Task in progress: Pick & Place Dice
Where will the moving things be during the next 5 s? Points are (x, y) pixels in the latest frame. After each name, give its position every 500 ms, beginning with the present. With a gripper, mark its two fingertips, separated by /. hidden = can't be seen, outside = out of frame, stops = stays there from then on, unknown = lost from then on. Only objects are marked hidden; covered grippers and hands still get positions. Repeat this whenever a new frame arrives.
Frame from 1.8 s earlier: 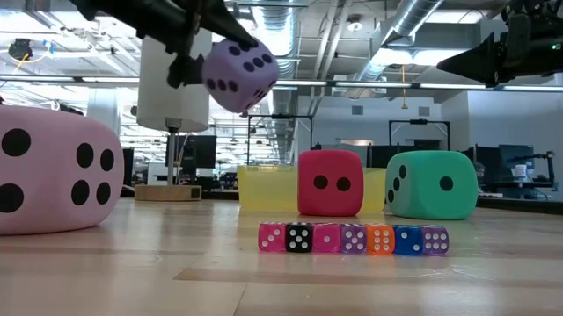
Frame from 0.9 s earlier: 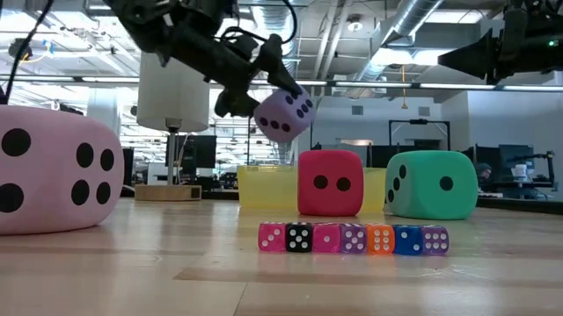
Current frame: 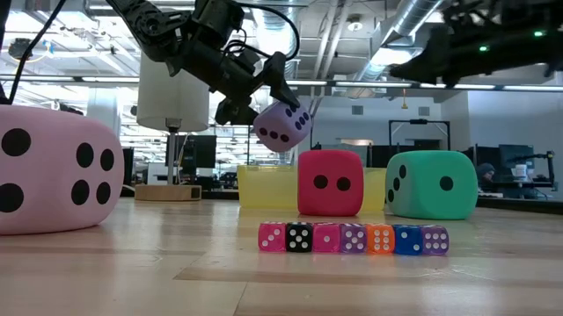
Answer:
purple foam die: (282, 126) (278, 133) (281, 145) (283, 153) (287, 150) (288, 149) (287, 150) (285, 152) stops
robot's left gripper: (270, 121)/(296, 104) (264, 130)/(291, 113) (269, 143)/(296, 127) (272, 149)/(299, 134) (282, 143)/(301, 140) (278, 148)/(295, 144) (281, 145)/(297, 142) (286, 141)/(301, 137) stops
robot's right gripper: (386, 73)/(386, 73) (335, 85)/(335, 85) (325, 93)/(325, 93) (312, 112)/(312, 112) (294, 118)/(294, 118) (287, 115)/(287, 115) (283, 111)/(283, 111) (288, 121)/(288, 121) (293, 131)/(293, 131) (287, 120)/(287, 120) (275, 130)/(275, 130)

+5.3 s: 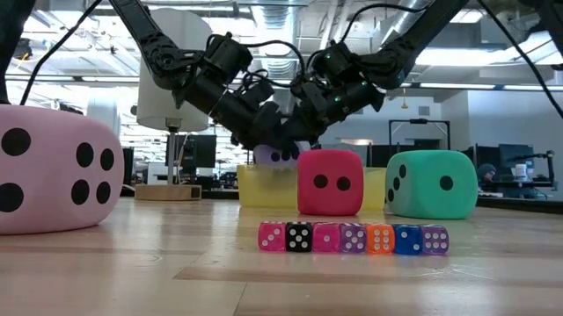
yellow plastic bin: (314, 189) (314, 189) (314, 189) (299, 187) (295, 187) (296, 187) (310, 187) (318, 188) stops
robot's left gripper: (282, 150)/(297, 147) (281, 145)/(296, 143) (281, 146)/(296, 144) (282, 140)/(297, 137) (279, 136)/(293, 132) (279, 116)/(292, 109) (275, 111)/(289, 105) (274, 111)/(289, 105) (263, 122)/(280, 119) (262, 124)/(281, 117) (264, 122)/(285, 112)
robot's right gripper: (270, 141)/(270, 141) (274, 139)/(274, 139) (279, 148)/(279, 148) (288, 160)/(288, 160) (300, 161)/(300, 161) (338, 179)/(338, 179) (367, 190)/(367, 190) (344, 152)/(344, 152) (349, 87)/(349, 87) (373, 97)/(373, 97) (377, 115)/(377, 115)

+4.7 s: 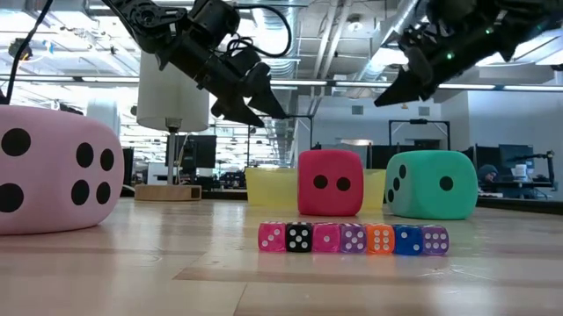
robot's left gripper: (263, 123)/(282, 116) (266, 117)/(285, 108) (257, 114)/(266, 111) (242, 90)/(246, 86) (214, 73)/(217, 68) stops
robot's right gripper: (374, 104)/(374, 104) (377, 113)/(377, 113) (352, 90)/(352, 90) (309, 109)/(309, 109) (283, 139)/(283, 139) (278, 158)/(278, 158) (283, 162)/(283, 162) (285, 176)/(285, 176) (284, 174)/(284, 174) (285, 147)/(285, 147) (271, 161)/(271, 161)

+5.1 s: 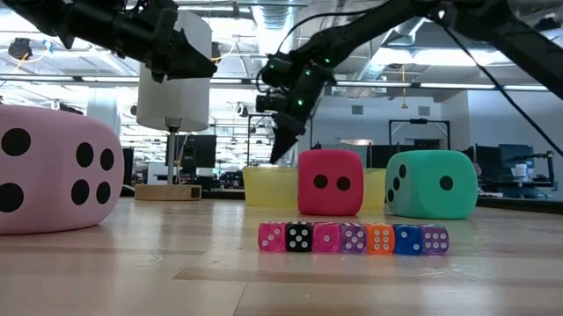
robot's right gripper: (270, 161)/(270, 161) (278, 171)/(278, 171) (299, 174)/(299, 174) (315, 176)/(315, 176) (325, 176)/(325, 176) (313, 168)/(313, 168) (296, 131)/(296, 131) (310, 73)/(310, 73) (325, 75)/(325, 75) (352, 83)/(352, 83) (368, 95)/(368, 95)

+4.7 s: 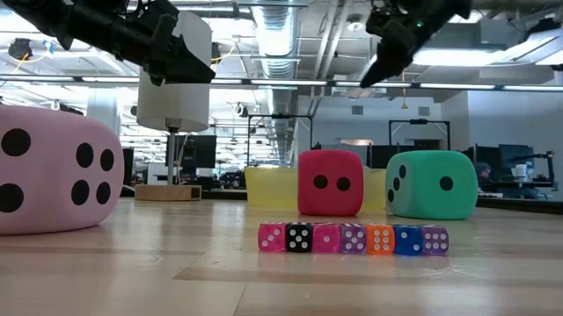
robot's right gripper: (360, 87)/(360, 87) (364, 97)/(364, 97) (354, 81)/(354, 81) (353, 82)/(353, 82) (351, 79)/(351, 79) (328, 47)/(328, 47) (315, 85)/(315, 85) (318, 103)/(318, 103) (318, 100)/(316, 102) (320, 100)/(317, 105) (324, 103)/(320, 112)

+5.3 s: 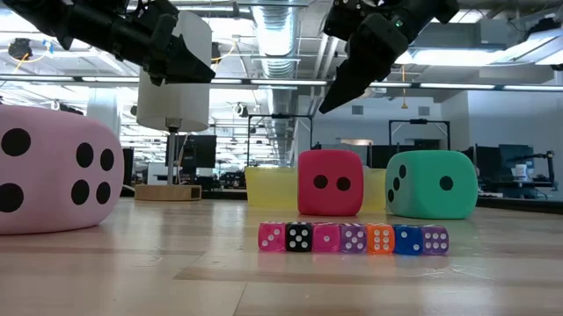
red foam die: (330, 183) (330, 182) (331, 182) (334, 183) (339, 183) (346, 183) (354, 183) (354, 183) (346, 160) (339, 137) (333, 118)
robot's right gripper: (324, 101)/(320, 112) (318, 142)/(312, 144) (321, 154)/(314, 160) (326, 158)/(319, 164) (335, 162)/(326, 168) (345, 166)/(334, 172) (355, 170)/(342, 176) (352, 168)/(339, 174) (335, 142)/(325, 150) (318, 89)/(310, 100) (329, 104)/(327, 109)

